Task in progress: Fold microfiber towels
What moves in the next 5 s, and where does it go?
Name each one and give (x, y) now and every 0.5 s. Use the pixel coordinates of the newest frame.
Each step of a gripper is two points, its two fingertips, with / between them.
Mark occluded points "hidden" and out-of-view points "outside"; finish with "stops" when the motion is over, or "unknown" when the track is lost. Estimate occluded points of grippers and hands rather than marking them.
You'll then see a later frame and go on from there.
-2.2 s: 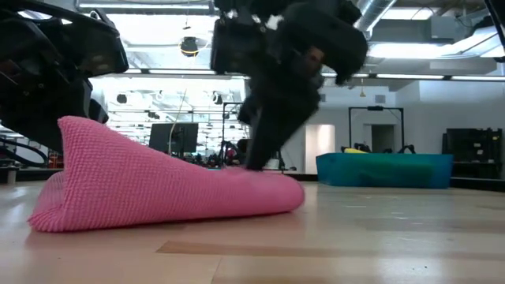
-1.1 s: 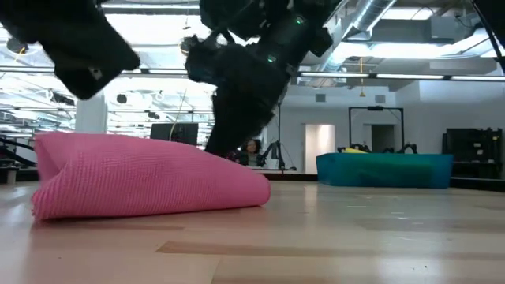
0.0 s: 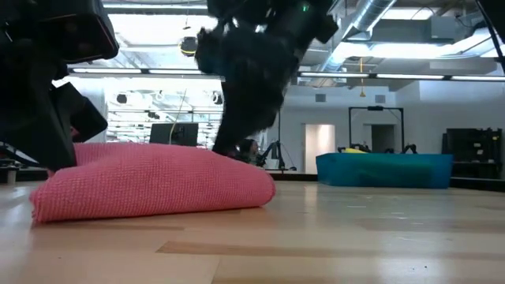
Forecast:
pink microfiber towel: (151, 181) (153, 181) (151, 182) (142, 187) (130, 195) (131, 195) (130, 196) (127, 196) (126, 197) (120, 196) (120, 196)
robot's left gripper: (69, 169)/(69, 169) (65, 167)/(65, 167) (98, 55)/(98, 55) (104, 180)/(104, 180) (70, 209)/(70, 209) (77, 185)/(77, 185) (63, 204)/(63, 204) (103, 144)/(103, 144) (78, 205)/(78, 205) (90, 105)/(90, 105) (60, 157)/(74, 146)
robot's right gripper: (216, 159)/(217, 160) (199, 133)/(200, 135) (188, 143)/(190, 144) (193, 149)/(195, 150) (206, 131)/(208, 133) (176, 142)/(178, 144) (192, 181)/(194, 181) (189, 182)/(191, 182) (197, 189)/(198, 189) (195, 139)/(199, 142) (188, 139)/(205, 151)

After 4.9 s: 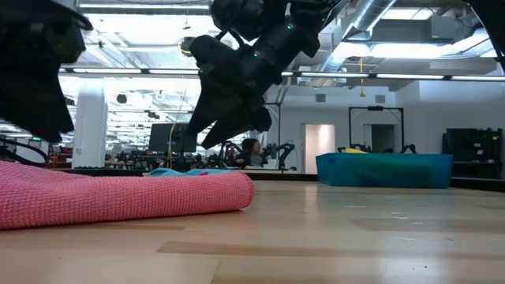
pink microfiber towel: (120, 196) (119, 196) (118, 195) (118, 195) (122, 196) (127, 196) (131, 194) (136, 187) (138, 174) stops
robot's left gripper: (62, 141)/(71, 132) (44, 197)/(65, 190) (54, 199)/(73, 194) (72, 196)/(73, 196) (89, 176)/(89, 176) (99, 174)/(99, 174) (104, 175)/(104, 175) (120, 138)/(120, 138) (125, 115)/(125, 115) (106, 95)/(106, 95) (75, 107)/(75, 107)
robot's right gripper: (189, 134)/(204, 146) (186, 165)/(203, 173) (173, 182)/(191, 190) (177, 178)/(191, 186) (181, 159)/(195, 173) (179, 183)/(194, 190) (191, 190)/(192, 190) (197, 171)/(198, 172) (208, 153)/(209, 154) (215, 153)/(216, 154) (218, 153)/(220, 155)

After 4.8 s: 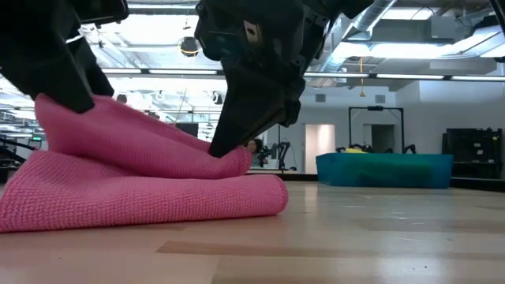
pink microfiber towel: (137, 171) (131, 171) (121, 173) (112, 175) (108, 166) (107, 160) (107, 171) (106, 179) (105, 172) (103, 166) (117, 161)
robot's left gripper: (87, 108)/(87, 108) (76, 89)/(76, 89) (51, 130)/(51, 130) (39, 110)/(39, 110) (53, 67)/(53, 67) outside (35, 13)/outside (90, 16)/outside (88, 25)/outside (76, 43)/outside (111, 22)/outside
robot's right gripper: (217, 153)/(219, 155) (215, 144)/(220, 148) (217, 109)/(222, 116) (193, 69)/(200, 82) (197, 123)/(206, 133) (217, 137)/(224, 144) (225, 126)/(232, 135) outside outside outside outside

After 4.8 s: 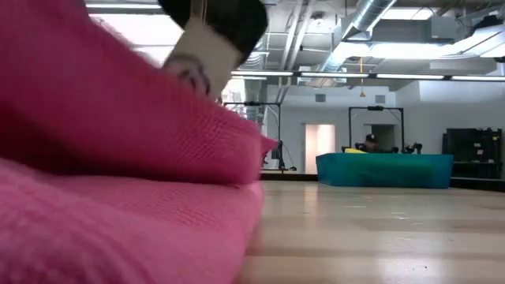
pink microfiber towel: (103, 162) (138, 160) (174, 158) (195, 155) (216, 153) (237, 150) (245, 166) (255, 182) (309, 193) stops
robot's left gripper: (89, 40)/outside (119, 14)/outside outside (181, 82)/(161, 34) (192, 181)/(175, 159) (216, 176)/(208, 156) (229, 220)/(226, 209) (249, 217)/(253, 209) (264, 216)/(269, 217) (283, 149)/(288, 138) (276, 69)/(281, 46)
robot's right gripper: outside (151, 56)/(157, 64) (282, 80)/(276, 86) (384, 46)/(362, 60) (372, 75)/(356, 83) outside outside outside (432, 241)/(402, 225) (487, 19)/(456, 39) (321, 107)/(322, 111)

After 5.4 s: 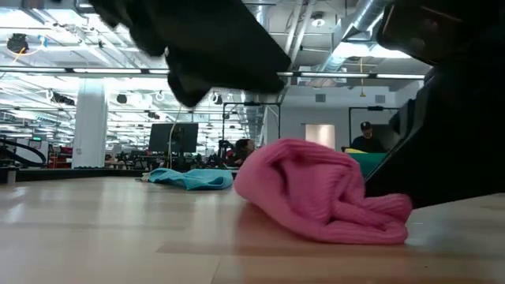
pink microfiber towel: (320, 194) (308, 195) (299, 201) (287, 205) (275, 201) (270, 194) (264, 196) (259, 197) (259, 195) (264, 192) (251, 175)
robot's left gripper: (282, 84)/(286, 66) (289, 124)/(290, 116) (256, 233)/(254, 235) (259, 229)/(258, 231) (212, 162)/(207, 161) (245, 115)/(244, 112) (251, 235)/(250, 238) (246, 146)/(244, 141) (130, 63)/(100, 36) (76, 38)/(53, 20) outside
robot's right gripper: (349, 211)/(349, 210) (332, 210)/(332, 209) (347, 185)/(346, 185) (282, 124)/(283, 126) (269, 198)/(270, 199) (248, 96)/(249, 96) (247, 214)/(249, 214) (260, 90)/(265, 93) (237, 114)/(248, 131) (273, 216)/(276, 209) (260, 187)/(261, 188)

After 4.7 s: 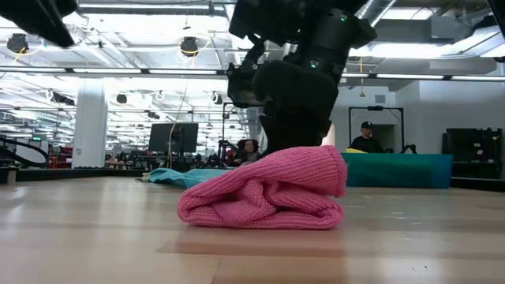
pink microfiber towel: (267, 190) (240, 164) (301, 136) (342, 136) (374, 149) stops
robot's left gripper: (70, 47)/(50, 32) outside outside (84, 3)/outside (87, 3)/outside (103, 8)/(102, 0) (133, 50)/(137, 43) (158, 98)/(170, 94) (153, 157)/(166, 153) (157, 179)/(171, 175) (170, 157)/(171, 157)
robot's right gripper: (277, 214)/(279, 211) (254, 149)/(256, 150) (301, 116)/(302, 116) (352, 118)/(353, 118) (392, 154)/(395, 154) (384, 147)/(403, 146) (340, 65)/(354, 79) (306, 37)/(316, 57) (289, 47)/(300, 67) (290, 48)/(300, 68) (291, 51)/(302, 70)

